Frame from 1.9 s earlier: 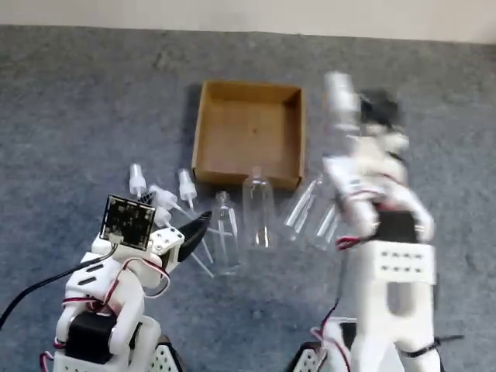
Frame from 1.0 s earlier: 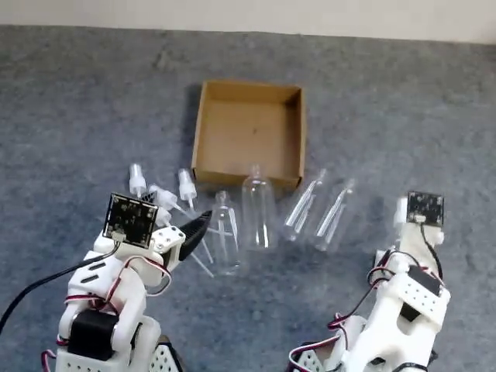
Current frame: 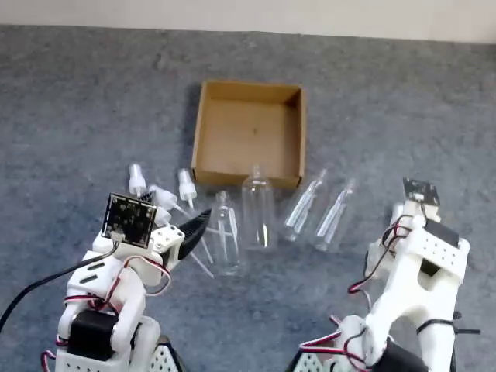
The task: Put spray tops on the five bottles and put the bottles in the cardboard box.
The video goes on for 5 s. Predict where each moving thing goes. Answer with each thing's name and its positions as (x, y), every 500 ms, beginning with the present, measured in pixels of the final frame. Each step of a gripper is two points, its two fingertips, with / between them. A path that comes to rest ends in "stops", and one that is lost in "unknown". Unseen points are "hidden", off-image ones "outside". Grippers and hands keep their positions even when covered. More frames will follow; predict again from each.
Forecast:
white spray top with curved tube: (398, 235) (397, 230) (399, 221) (399, 202) (399, 184) (398, 170) (393, 174) (393, 174) hidden hidden hidden
right gripper: (375, 262)/(408, 268) (372, 255)/(409, 263) (375, 249)/(412, 257) (381, 238)/(416, 246) (387, 227)/(421, 235) (391, 223)/(423, 231) (386, 231)/(420, 237) (392, 186)/(423, 191) (383, 164)/(412, 167) (380, 153)/(409, 156) (379, 150)/(407, 153)

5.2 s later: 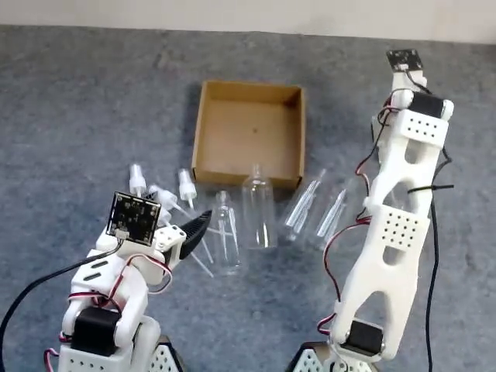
white spray top with curved tube: hidden hidden hidden hidden hidden hidden hidden (434, 298) (433, 297) (431, 290) (429, 287)
clear plastic bottle: (399, 194) (399, 194) (403, 198) hidden hidden hidden hidden hidden hidden (440, 306) (439, 306)
right gripper: (378, 149)/(406, 152) (372, 157)/(403, 160) (375, 170)/(406, 175) (404, 183)/(431, 192) (406, 208)/(434, 219) (431, 221)/(457, 234) (412, 246)/(442, 259) (410, 254)/(439, 267) (414, 254)/(444, 265) (414, 276)/(446, 282) (413, 283)/(445, 286)

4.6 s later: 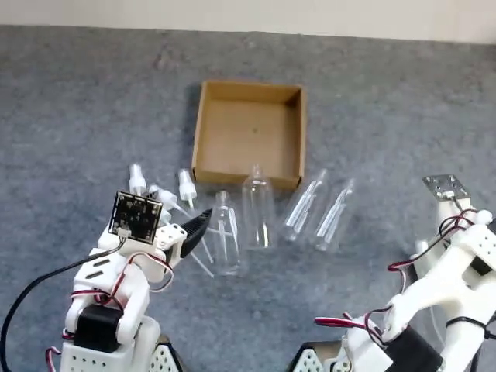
white spray top with curved tube: (430, 288) (428, 287) (426, 286) (414, 275) (400, 246) (378, 220) (350, 201) (321, 183) (310, 175) stops
clear plastic bottle: (440, 306) (438, 306) (436, 306) (425, 301) (409, 275) (390, 245) (368, 220) (347, 194) (324, 189) (350, 202) hidden
left gripper: (158, 191)/(212, 208) (158, 191)/(212, 208) (158, 191)/(212, 208) (158, 191)/(212, 208) (158, 191)/(212, 208) (155, 192)/(207, 207) (151, 193)/(199, 205) (146, 193)/(191, 202) (136, 185)/(174, 189) (102, 176)/(136, 175) (101, 171)/(132, 170)
right gripper: (414, 281)/(446, 285) (413, 284)/(445, 286) (411, 287)/(444, 288) (401, 284)/(433, 283) (386, 267)/(419, 265) (369, 245)/(403, 241) (348, 223)/(383, 217) (328, 202)/(363, 193) (305, 197)/(341, 185) (339, 212)/(372, 203) (382, 229)/(412, 229)

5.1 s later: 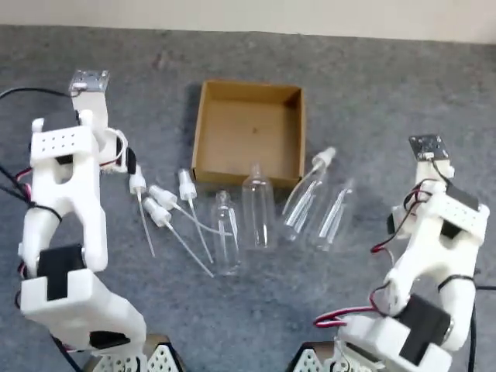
clear plastic bottle: hidden hidden hidden hidden hidden hidden (346, 212) (239, 210) (213, 242) (206, 242) (207, 225)
white spray top: (142, 203) (139, 203) (135, 202) (126, 195) (117, 187) hidden hidden (90, 143) (117, 137) (155, 157) (178, 173)
left gripper: (102, 170)/(133, 169) (121, 175)/(144, 174) (135, 178)/(152, 178) (127, 175)/(143, 177) (119, 173)/(135, 175) (112, 175)/(128, 178) (89, 161)/(113, 161) (73, 135)/(107, 130) (101, 129)/(135, 123) (135, 148)/(166, 143) (159, 162)/(190, 161)
right gripper: (390, 232)/(420, 234) (388, 233)/(418, 234) (387, 233)/(417, 234) (390, 229)/(420, 231) (392, 226)/(422, 228) (388, 216)/(418, 218) (325, 209)/(356, 203) (221, 217)/(254, 200) (183, 240)/(220, 222) (182, 240)/(215, 223) (186, 231)/(219, 212)

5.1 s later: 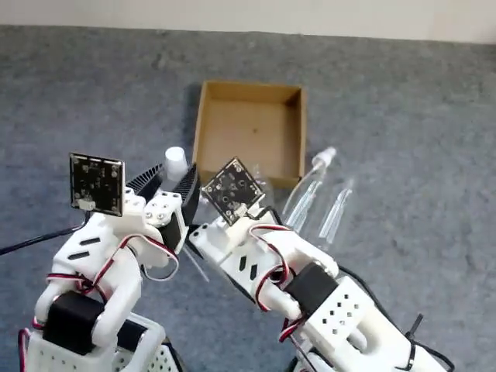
clear plastic bottle: (208, 221) (217, 213) (230, 200) (227, 187) (223, 174) (224, 153) (229, 112) hidden hidden hidden hidden
white spray top: (181, 175) (192, 175) (212, 159) (211, 148) (209, 137) (214, 119) (225, 80) (227, 71) (227, 71) hidden hidden
left gripper: (164, 164)/(194, 164) (165, 167)/(201, 169) (146, 169)/(195, 173) (153, 176)/(203, 181) (160, 182)/(211, 188) (151, 181)/(201, 184) (100, 161)/(140, 157) stops
right gripper: (186, 229)/(220, 209) (194, 219)/(228, 197) (198, 193)/(236, 172) (190, 174)/(232, 159) (182, 155)/(227, 146) (192, 135)/(231, 128) (206, 96)/(241, 91) (208, 86)/(242, 84) (208, 91)/(242, 86) (208, 94)/(244, 88) (205, 83)/(245, 77)

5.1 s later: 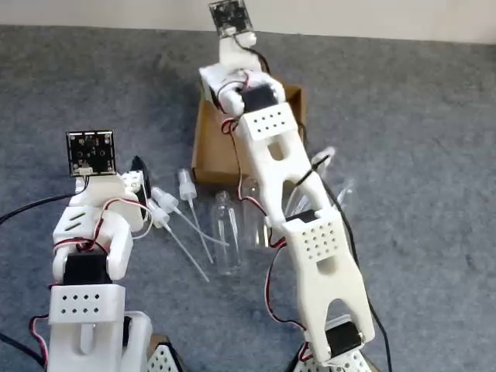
white spray top with curved tube: (310, 175) hidden hidden (310, 175) (310, 175) hidden hidden hidden hidden (153, 248) (155, 249)
left gripper: (96, 161)/(136, 157) (95, 162)/(136, 157) (95, 162)/(135, 157) (96, 165)/(135, 161) (97, 166)/(136, 163) (97, 167)/(136, 164) (97, 167)/(136, 164) (66, 170)/(104, 166) (4, 186)/(37, 184) (1, 194)/(27, 191) (16, 202)/(47, 202)
right gripper: (205, 81)/(245, 74) (224, 81)/(263, 74) (243, 81)/(282, 73) (306, 128)/(341, 125) (317, 147)/(346, 149) (319, 159)/(341, 161) (332, 149)/(349, 151) (288, 132)/(305, 132) (155, 217)/(169, 206) (133, 232)/(150, 220) (174, 215)/(193, 202)

